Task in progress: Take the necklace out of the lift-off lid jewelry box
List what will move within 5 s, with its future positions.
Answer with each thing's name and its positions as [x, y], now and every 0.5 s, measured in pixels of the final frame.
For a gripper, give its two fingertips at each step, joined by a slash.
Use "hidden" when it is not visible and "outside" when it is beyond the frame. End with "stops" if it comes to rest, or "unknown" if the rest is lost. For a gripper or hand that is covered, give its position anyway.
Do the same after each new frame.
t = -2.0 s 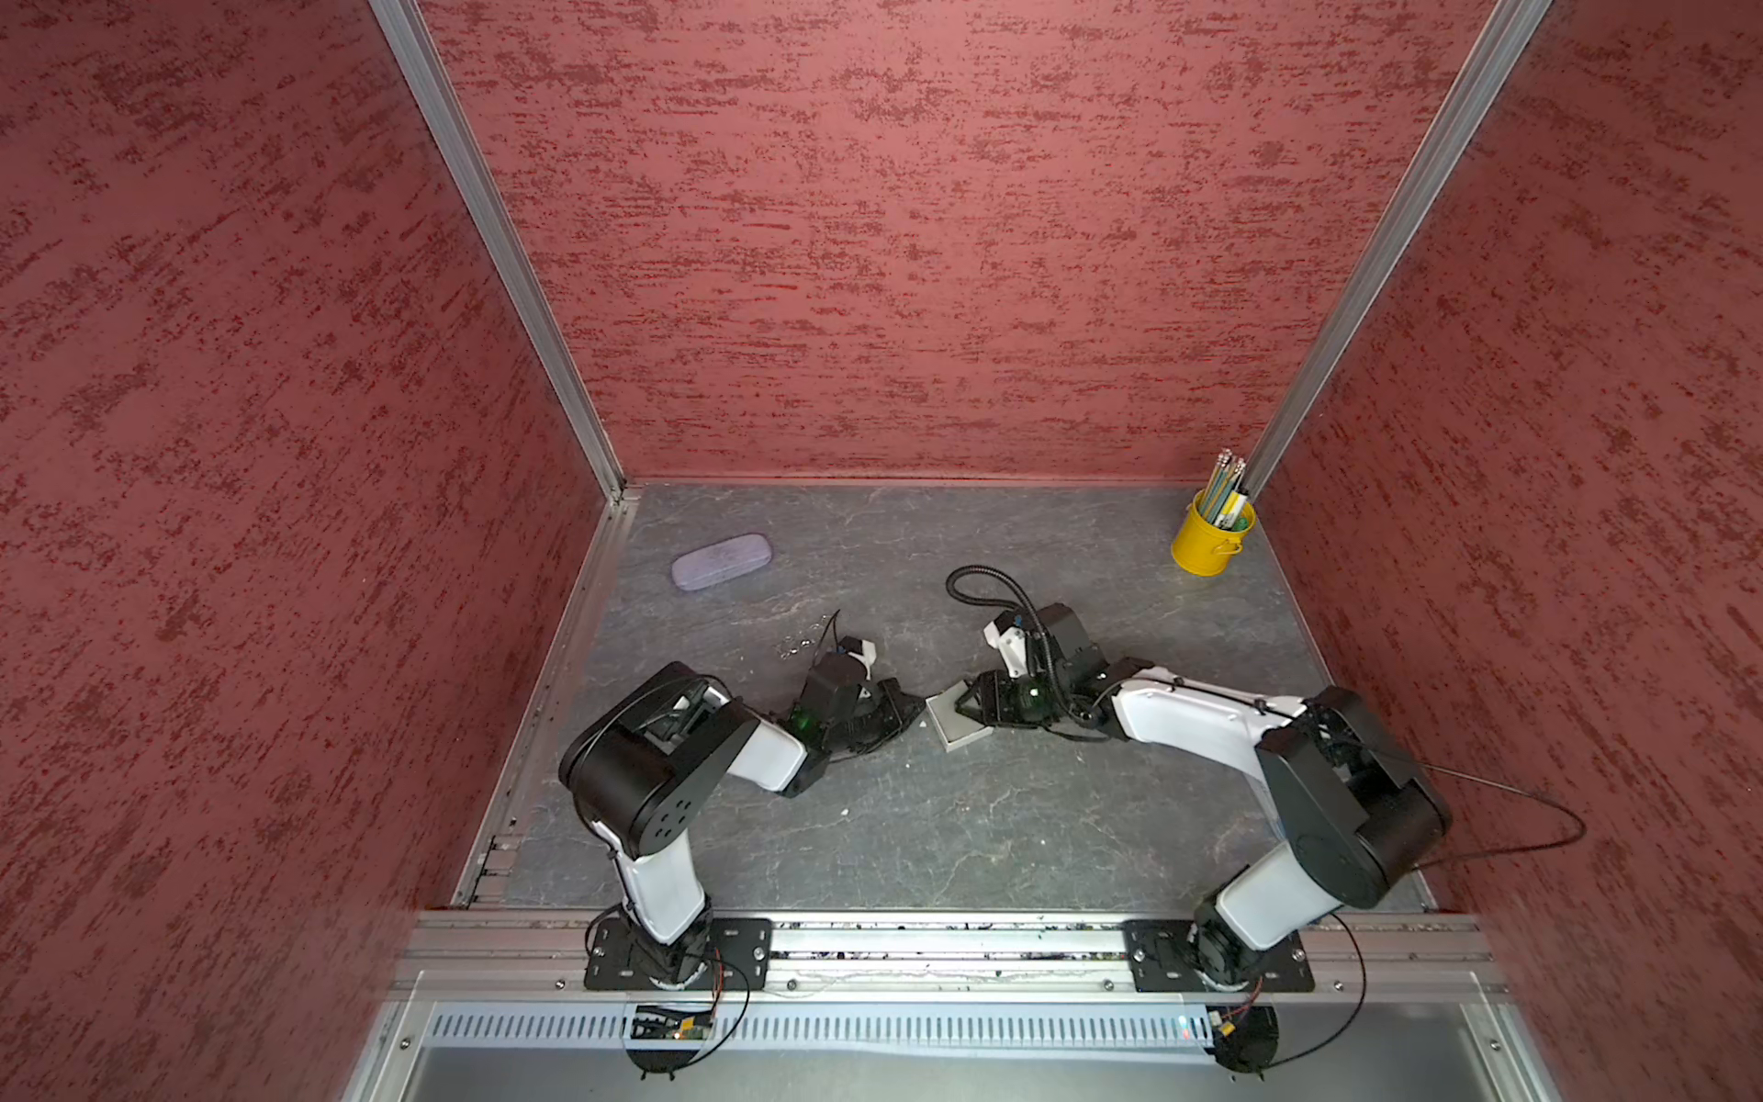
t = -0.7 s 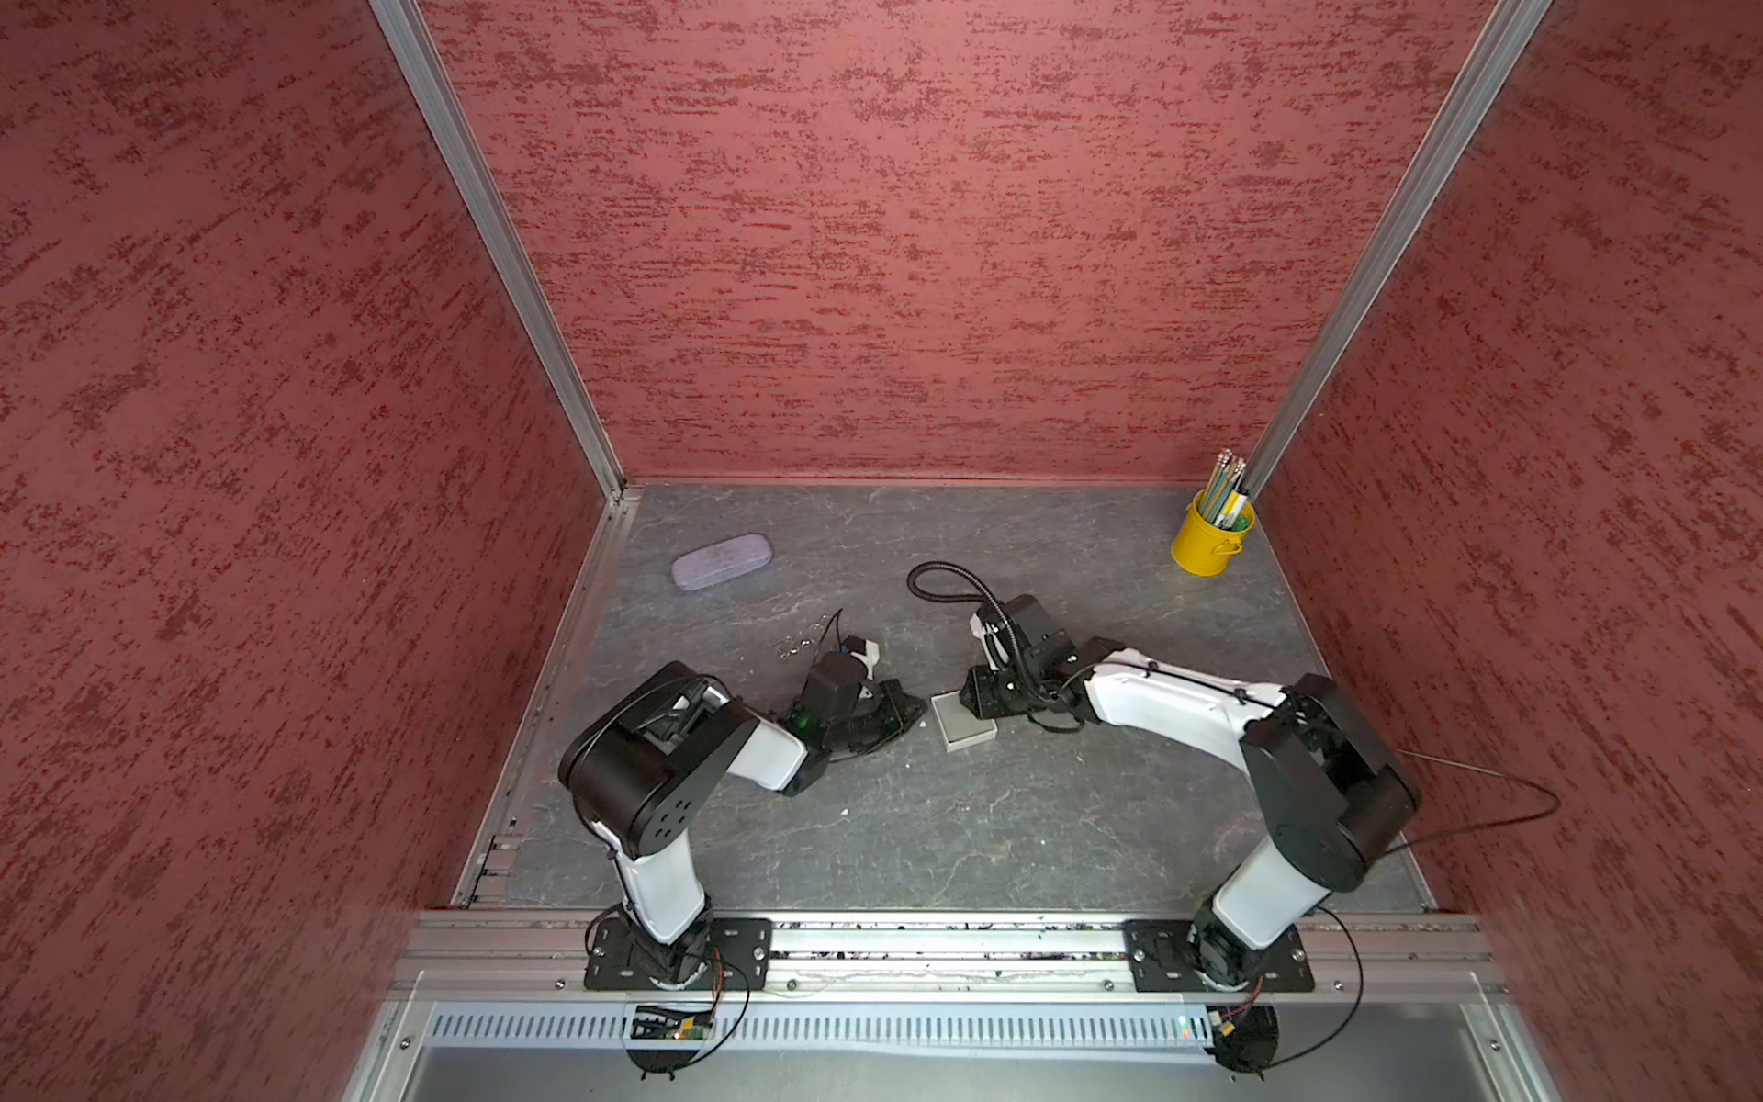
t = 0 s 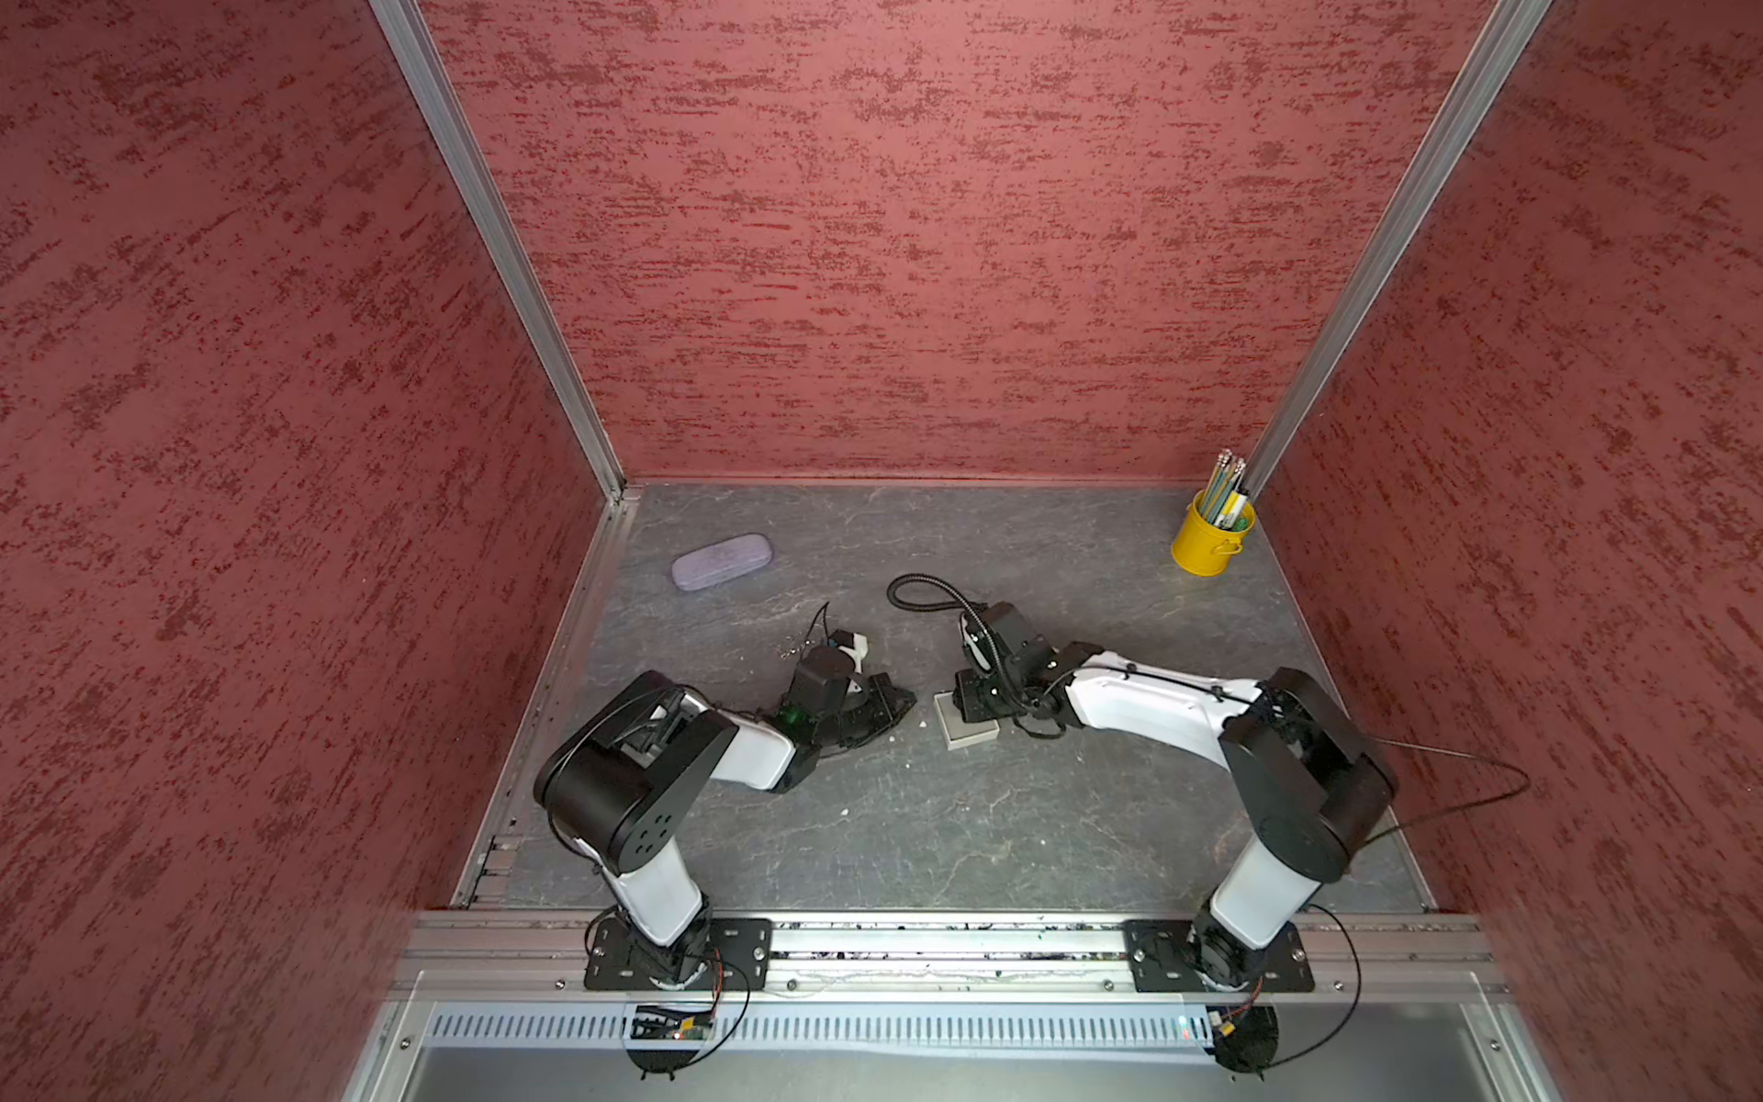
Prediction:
robot's left gripper: [913, 699]/[913, 699] [911, 703]/[912, 702] [911, 702]/[911, 702] [916, 697]/[916, 696] [946, 686]/[951, 686] [953, 667]/[963, 669] [978, 656]/[989, 659] [975, 659]/[986, 661] [967, 668]/[977, 671] [953, 667]/[964, 669] [906, 689]/[916, 688]
robot's right gripper: [956, 698]/[972, 696] [952, 696]/[974, 693] [953, 698]/[977, 695] [969, 654]/[1006, 650] [1020, 606]/[1066, 612] [1026, 657]/[1074, 680] [1020, 655]/[1070, 678] [1017, 646]/[1061, 664] [1014, 651]/[1064, 664] [1020, 657]/[1067, 666] [1000, 654]/[1044, 655]

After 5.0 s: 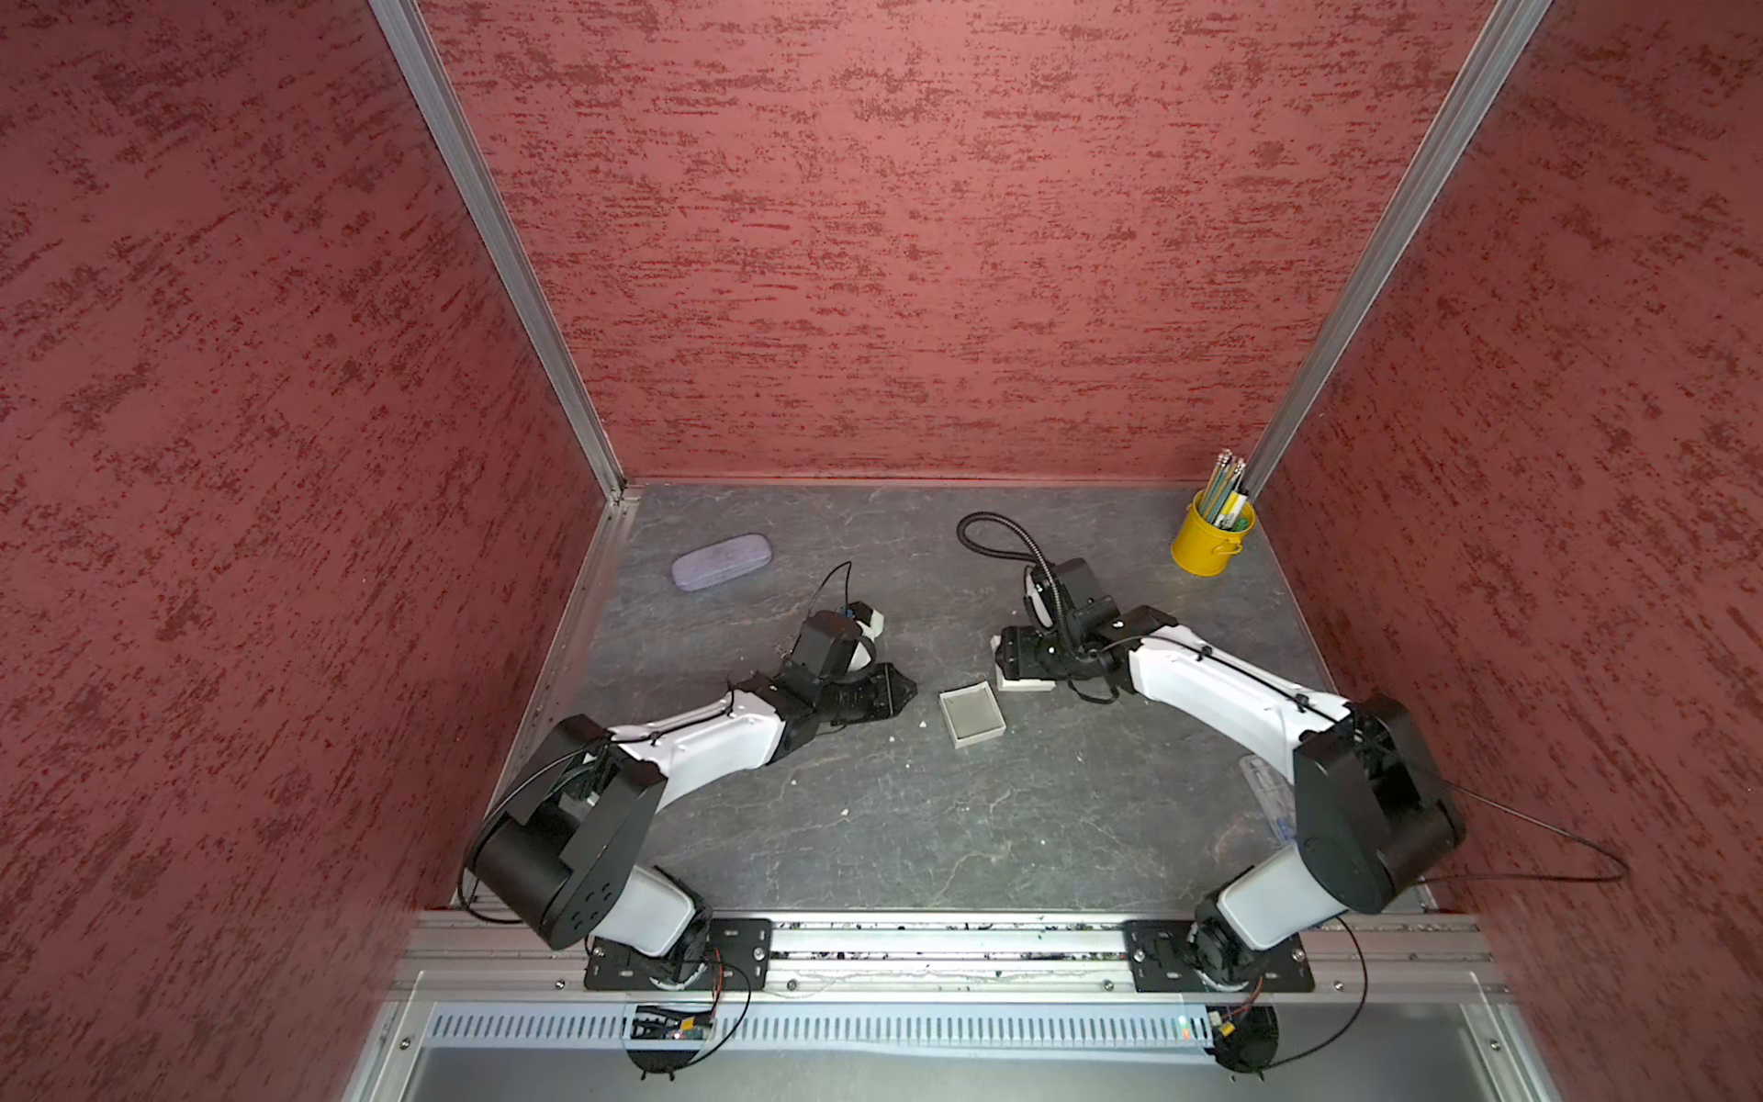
white box lid with bow: [1022, 664] [998, 688] [990, 696] [983, 700] [981, 705] [983, 707] [986, 705] [986, 705] [972, 703] stops
robot's left gripper: [906, 691]/[915, 690] [917, 712]/[925, 710] [926, 715]/[933, 712] [933, 720]/[939, 718] stops
robot's right gripper: [997, 659]/[1041, 659] [970, 691]/[1013, 683] [965, 699]/[1007, 691] [957, 699]/[998, 692] [955, 703]/[997, 695] [961, 705]/[1004, 700] [963, 698]/[1008, 696] [960, 703]/[1004, 700] [947, 698]/[990, 693] stops

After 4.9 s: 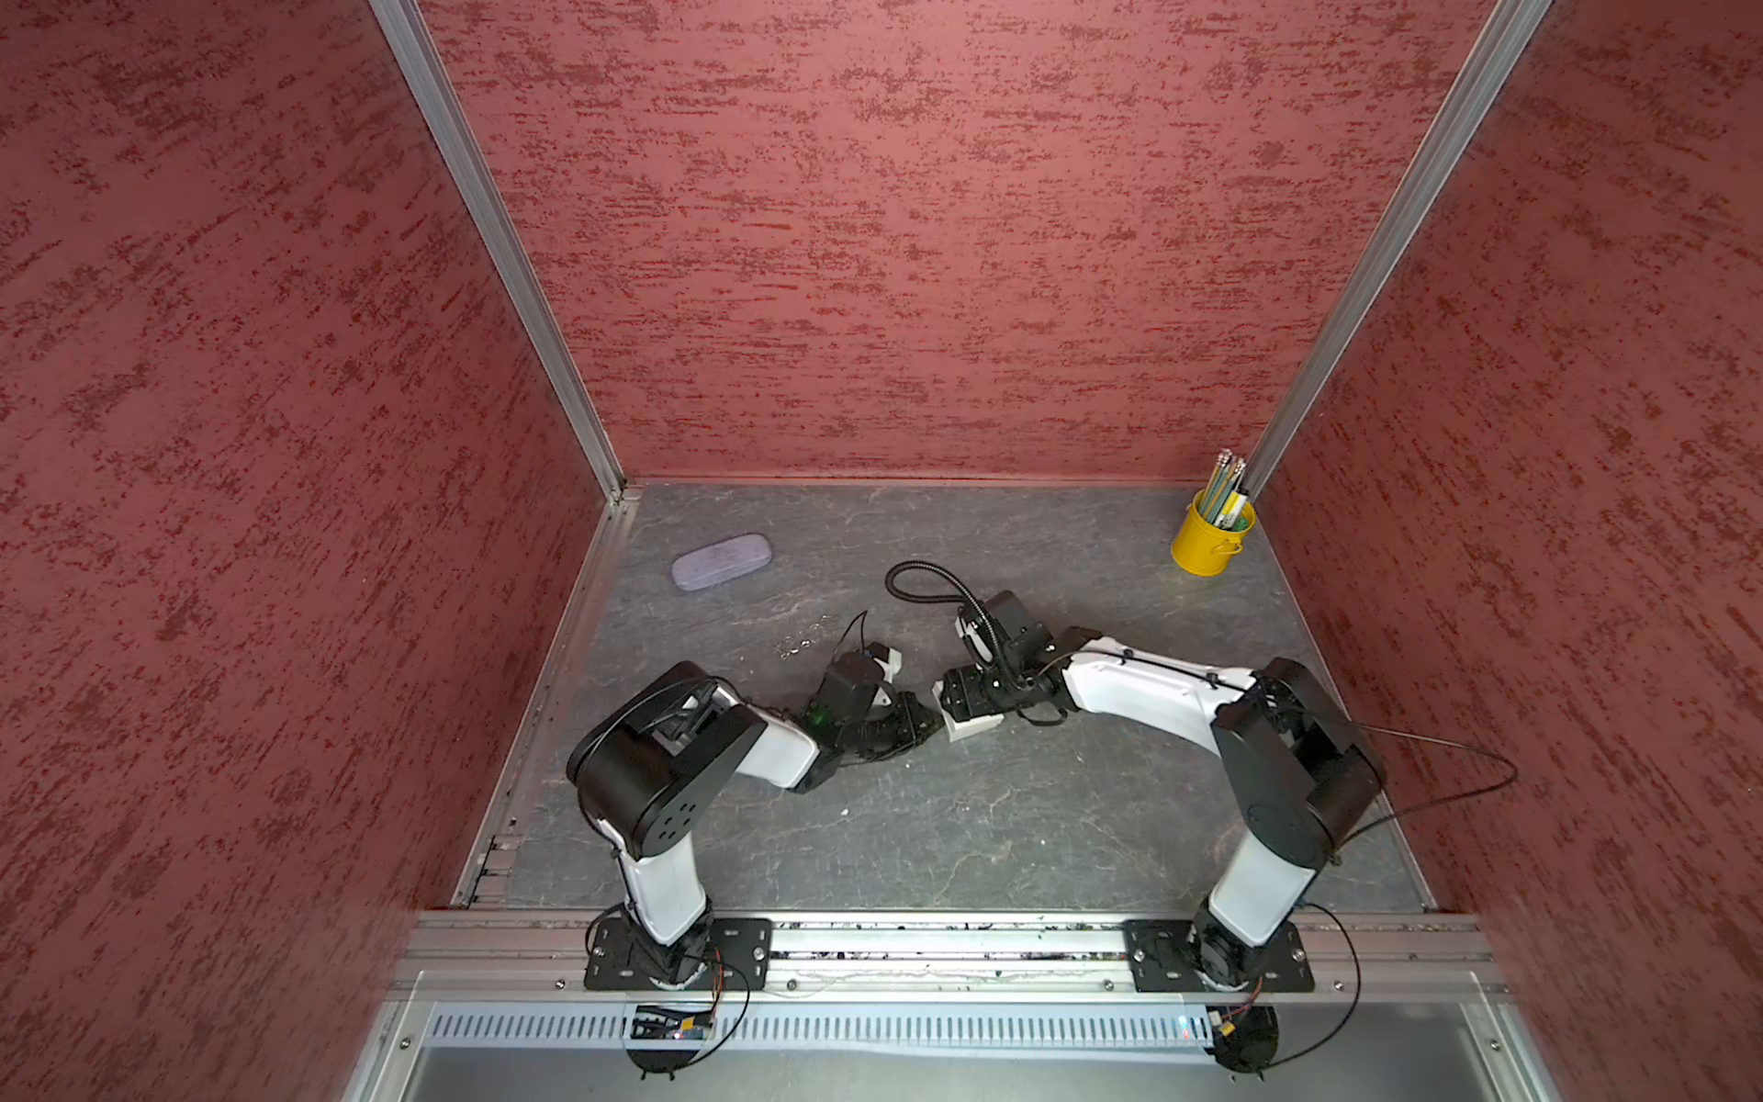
robot's left gripper: [939, 725]/[943, 722] [937, 724]/[941, 721] [937, 723]/[941, 721] [937, 723]/[941, 721] [937, 723]/[941, 721] [932, 719]/[938, 716] [928, 713]/[933, 710] [922, 708]/[930, 704] [910, 703]/[925, 694] [928, 702]/[944, 695] [930, 702]/[940, 697]

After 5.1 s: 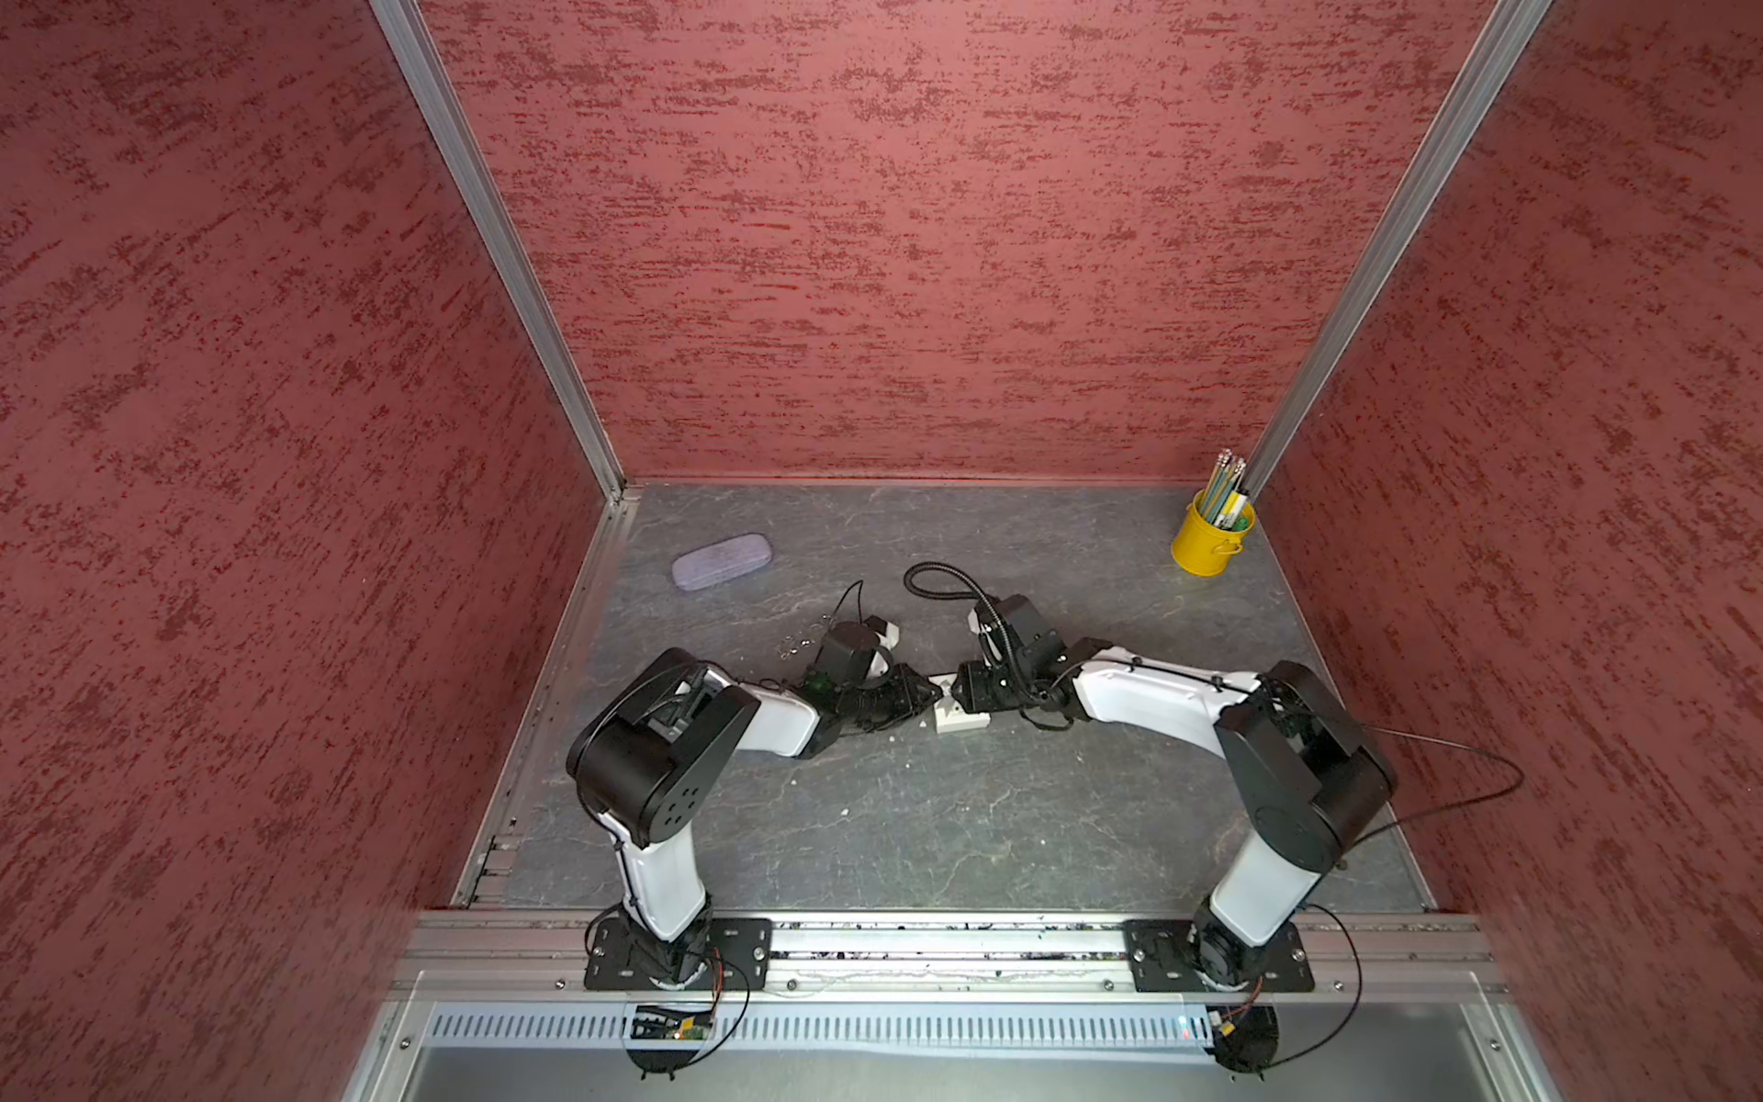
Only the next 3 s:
robot's left gripper: [931, 699]/[941, 694] [917, 684]/[935, 677] [789, 565]/[844, 558] [683, 633]/[755, 641] [695, 616]/[764, 629] [698, 613]/[764, 616] [690, 613]/[754, 610]
robot's right gripper: [954, 692]/[982, 690] [959, 683]/[998, 680] [1056, 586]/[1129, 589] [1138, 614]/[1214, 628] [1168, 626]/[1241, 649] [1179, 611]/[1250, 633] [1172, 607]/[1241, 626]

